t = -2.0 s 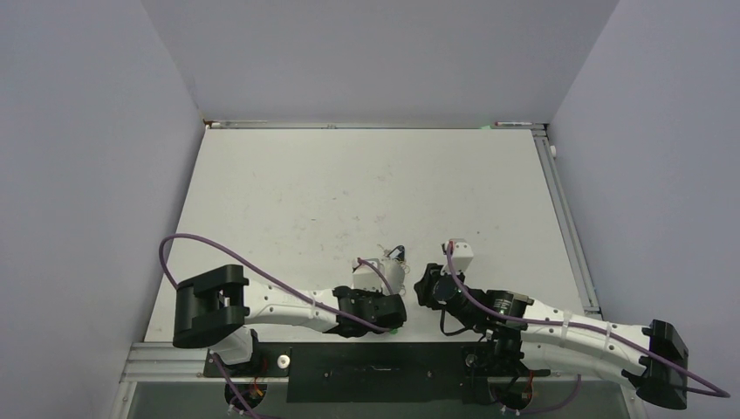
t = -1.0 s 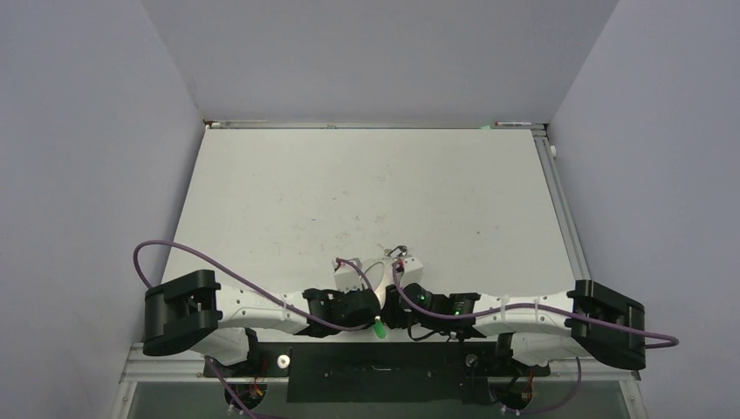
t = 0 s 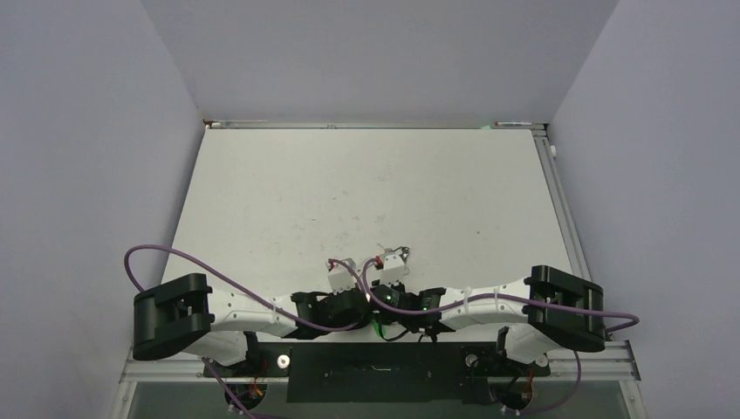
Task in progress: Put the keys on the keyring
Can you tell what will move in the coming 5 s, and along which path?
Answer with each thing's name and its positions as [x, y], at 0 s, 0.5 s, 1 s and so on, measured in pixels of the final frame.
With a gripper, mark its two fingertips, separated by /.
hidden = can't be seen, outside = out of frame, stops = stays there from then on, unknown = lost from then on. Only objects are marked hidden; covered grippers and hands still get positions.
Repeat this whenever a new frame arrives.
robot's left gripper: [370, 315]/[372, 314] [368, 315]/[370, 315] [365, 314]/[367, 314] [369, 312]/[371, 313] [372, 315]/[374, 315] [366, 319]/[368, 319] [349, 317]/[374, 320] [355, 327]/[376, 328] [366, 322]/[382, 322] stops
robot's right gripper: [373, 307]/[378, 306] [377, 307]/[380, 305] [377, 305]/[380, 303] [381, 296]/[392, 289] [391, 307]/[403, 303] [386, 309]/[397, 306] [389, 304]/[400, 300] [398, 296]/[410, 292] stops

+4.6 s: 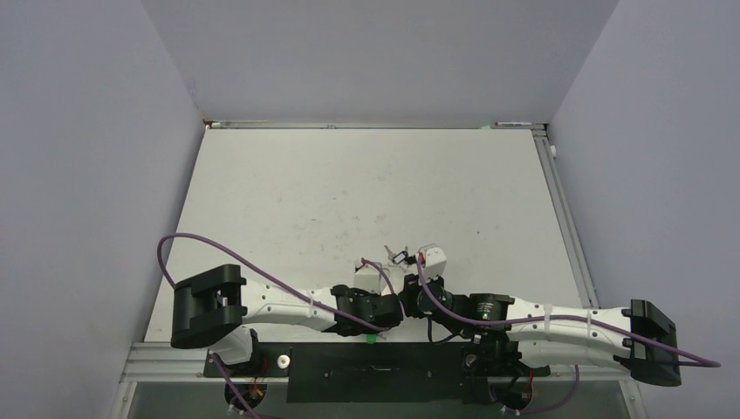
large metal keyring plate: [377, 285] [380, 285] [384, 285] [381, 287] [372, 289] [362, 292] [356, 296] stops
key with green tag: [373, 336] [365, 334] [355, 327] [349, 317] [341, 306] hidden hidden [343, 300] stops
key with black tag: [398, 253] [399, 255] [406, 259] hidden [400, 277] hidden [376, 301] [374, 303] [369, 311] [366, 315] [364, 314]
robot's left gripper: [369, 321]/[371, 321] [367, 317]/[369, 318] [359, 312]/[360, 313] [353, 302]/[355, 304] [351, 289]/[352, 291] [345, 285]/[347, 287] stops
robot's right gripper: [400, 295]/[411, 291] [401, 299]/[411, 294] [397, 298]/[406, 292] [386, 302]/[393, 293] [375, 304]/[382, 290] [363, 280]/[368, 266] [356, 278]/[360, 263] [363, 280]/[367, 267] [360, 293]/[360, 281] [354, 292]/[354, 282] [352, 291]/[351, 283]

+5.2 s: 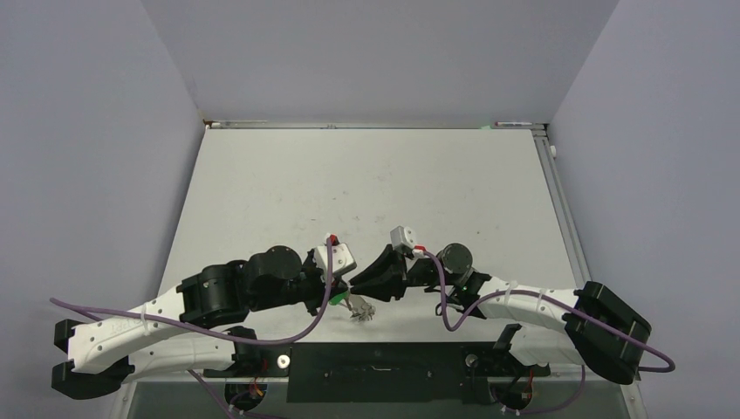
large metal keyring plate: [354, 297] [356, 301] [357, 302] [356, 303] [354, 305] [352, 307] [351, 308] [350, 310] [345, 313] [351, 298] [365, 280]
key with green tag: [340, 299] [340, 300] [340, 300] hidden hidden hidden hidden hidden [338, 306] [346, 287] [364, 266]
robot's left gripper: [346, 285]/[347, 288] [347, 286]/[348, 288] [347, 286]/[348, 289] [347, 287]/[348, 290] [347, 287]/[347, 290] [349, 289]/[350, 291] [350, 289]/[351, 291] [349, 283]/[353, 292] [342, 248]/[362, 276] [314, 247]/[337, 276] [333, 262]/[343, 285]
robot's right gripper: [351, 289]/[350, 280] [351, 283]/[351, 275] [350, 285]/[350, 277] [350, 290]/[349, 285] [350, 288]/[350, 285] [345, 296]/[345, 291] [346, 295]/[346, 291] [348, 300]/[347, 296] [348, 304]/[348, 300] [355, 289]/[355, 285] [368, 265]/[368, 261]

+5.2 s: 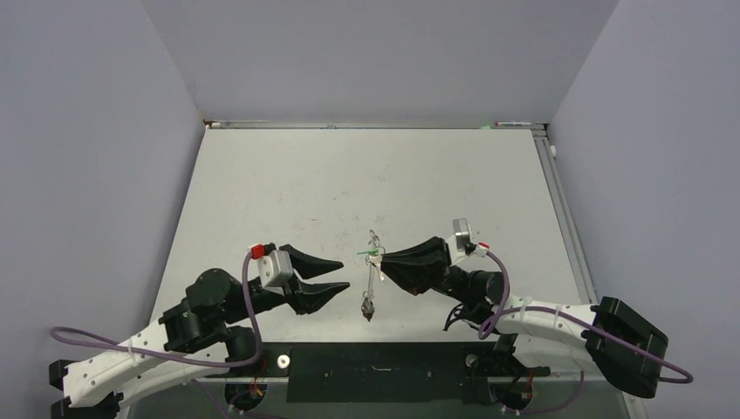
large metal keyring plate: [372, 274] [375, 278] [372, 278] [371, 279] [369, 282] [364, 279] [367, 279] [347, 290] [348, 316] [356, 300] [353, 291]
key with green tag: [373, 259] [377, 259] [375, 264] [372, 265] [370, 265] [372, 266] [358, 251] hidden hidden hidden hidden
key with black tag: [368, 309] [380, 315] [374, 313] [375, 313] [368, 322] [343, 308] [386, 312] [353, 309] [359, 344] [363, 335] [355, 322]
robot's left gripper: [344, 264]/[350, 281] [358, 262]/[362, 277] [368, 264]/[372, 277] [369, 263]/[372, 276] [368, 261]/[372, 276] [369, 267]/[369, 270] [356, 255]/[357, 257] [345, 273]/[346, 275] [347, 297]/[347, 300] [350, 288]/[350, 291] [349, 281]/[350, 284]
robot's right gripper: [374, 259]/[374, 255] [379, 260]/[379, 256] [377, 266]/[376, 261] [374, 268]/[374, 264] [371, 271]/[371, 267] [370, 270]/[370, 266] [375, 279]/[379, 250] [374, 269]/[385, 245] [367, 289]/[372, 260] [365, 289]/[367, 263] [359, 294]/[358, 271]

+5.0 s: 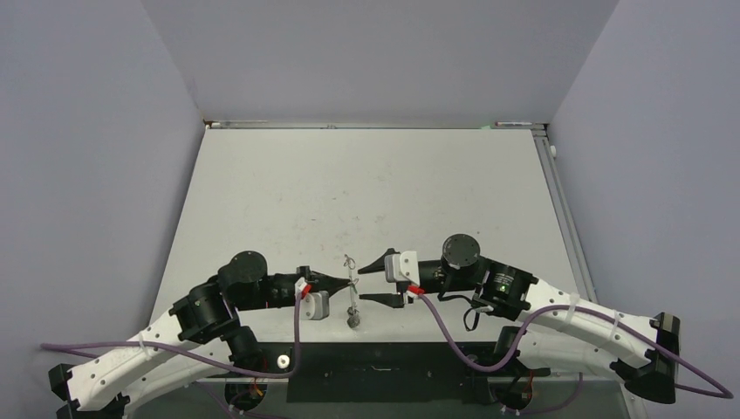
large metal keyring plate: [353, 291] [352, 300] [347, 294] [345, 282] [353, 279] [357, 286] [361, 285] [357, 288] [364, 285] [364, 280] [364, 276]
key with green tag: hidden [355, 287] [357, 290] [355, 272] [361, 273] [367, 281] [371, 287] [372, 287] [375, 283] [371, 272] [369, 266]
key with black tag: [354, 321] [353, 333] [357, 321] [352, 310] [356, 303] [351, 314] [354, 316] [354, 311] stops
robot's left gripper: [350, 281]/[350, 284] [352, 283]/[353, 286] [352, 280]/[352, 283] [352, 259]/[353, 261] [346, 250]/[352, 286] [362, 265]/[360, 286] [365, 269]/[363, 284] [367, 276]/[367, 280] [367, 270]/[367, 273] [363, 260]/[363, 263] [362, 259]/[363, 262]
robot's right gripper: [359, 295]/[357, 272] [354, 296]/[352, 281] [354, 288]/[354, 283] [353, 265]/[354, 260] [362, 264]/[363, 259] [364, 277]/[364, 272] [367, 280]/[367, 275] [368, 283]/[367, 278] [369, 275]/[369, 270] [366, 266]/[367, 258] [365, 264]/[366, 258]

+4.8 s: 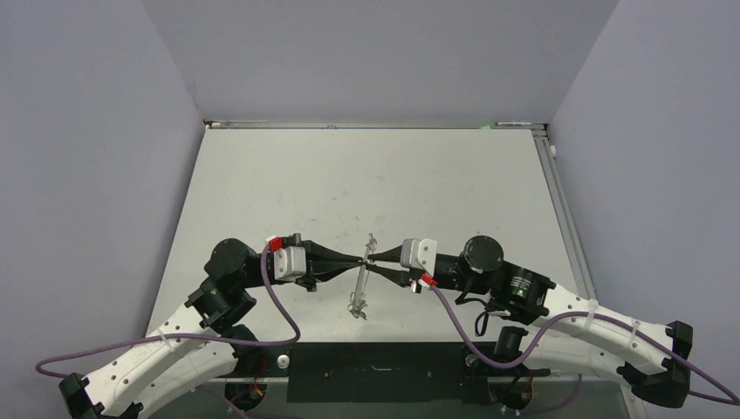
key with black tag: [358, 310] [360, 310] [361, 309] [367, 310] [375, 311] [376, 310] [363, 312] [366, 315] [371, 310] [375, 306] [366, 302]
robot's left gripper: [362, 258]/[363, 261] [361, 258]/[361, 261] [364, 260]/[364, 263] [364, 260]/[364, 263] [355, 246]/[358, 281] [363, 251]/[362, 279] [365, 265]/[365, 275] [367, 264]/[367, 270] [365, 265]/[365, 267] [363, 262]/[364, 264] [360, 261]/[360, 263]

